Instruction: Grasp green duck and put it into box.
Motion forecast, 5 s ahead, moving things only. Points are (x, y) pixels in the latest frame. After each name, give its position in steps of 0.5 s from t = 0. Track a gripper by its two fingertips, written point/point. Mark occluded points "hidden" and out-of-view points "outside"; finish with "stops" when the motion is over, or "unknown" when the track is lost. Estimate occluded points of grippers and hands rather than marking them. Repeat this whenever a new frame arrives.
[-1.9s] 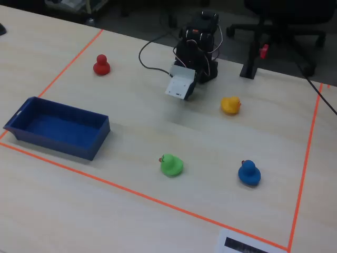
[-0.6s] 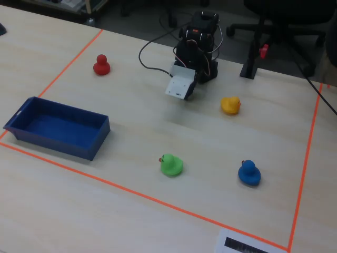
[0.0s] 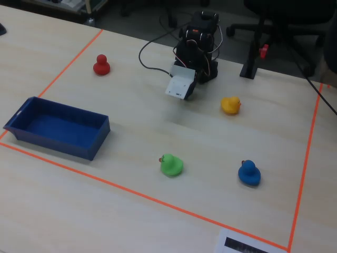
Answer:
green rubber duck: (171, 165) (171, 165) (171, 165) (171, 165) (171, 165) (169, 165) (167, 164) (163, 163) (138, 130) (113, 113) (90, 117)
gripper: (182, 100)/(182, 100) (182, 100)/(182, 100) (179, 109)/(185, 111) (172, 120)/(196, 125) (162, 142)/(191, 148) (147, 157)/(177, 166) (147, 163)/(172, 171) (151, 165)/(154, 166) (134, 142)/(137, 143) (91, 106)/(92, 108) (47, 110)/(47, 112)

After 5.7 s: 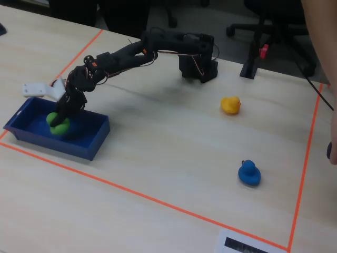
green rubber duck: (58, 124) (59, 129) stops
gripper: (48, 123)/(49, 125) (47, 126)/(48, 131) (51, 110)/(52, 112) (137, 92)/(137, 92) (162, 92)/(162, 92) (169, 99)/(169, 99) (177, 104)/(177, 104) (184, 101)/(184, 101) stops

